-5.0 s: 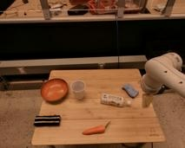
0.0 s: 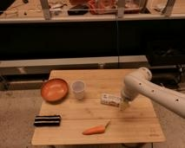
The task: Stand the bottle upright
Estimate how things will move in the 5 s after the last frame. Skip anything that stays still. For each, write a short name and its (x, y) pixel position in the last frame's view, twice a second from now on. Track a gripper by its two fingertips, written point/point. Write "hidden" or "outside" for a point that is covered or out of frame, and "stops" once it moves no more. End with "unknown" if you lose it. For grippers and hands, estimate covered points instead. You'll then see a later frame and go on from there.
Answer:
robot's right gripper: (120, 112)/(122, 93) (119, 112)/(121, 94) (117, 112)/(120, 94) (116, 112)/(119, 95) (116, 111)/(119, 95) (117, 111)/(119, 97) (117, 108)/(119, 100) (118, 106)/(119, 102) (119, 107)/(120, 102) (119, 112)/(121, 98) (119, 113)/(121, 97)

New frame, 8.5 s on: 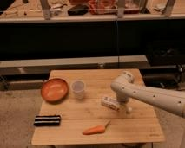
clear plastic bottle with white label: (116, 105) (116, 105) (116, 105) (116, 105) (116, 105) (116, 105) (117, 105) (118, 105) (119, 107) (119, 110) (119, 112)
robot's right gripper: (122, 115)/(121, 97) (118, 116)/(118, 98) (118, 114)/(119, 101) (118, 114)/(119, 100) (118, 112)/(119, 102) (118, 112)/(119, 101) (119, 110)/(120, 103) (120, 109)/(118, 101) (126, 108)/(119, 100) (132, 112)/(113, 107) (128, 111)/(116, 108)

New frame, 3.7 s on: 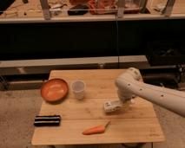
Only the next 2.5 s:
clear plastic bottle with white label: (118, 105) (119, 108) (119, 111) (120, 114) (120, 116) (119, 119)
robot's right gripper: (122, 108)/(119, 100) (127, 109)/(117, 102) (132, 112)/(113, 109) (127, 111)/(120, 109) (126, 109)/(123, 108) (132, 118)/(117, 112)

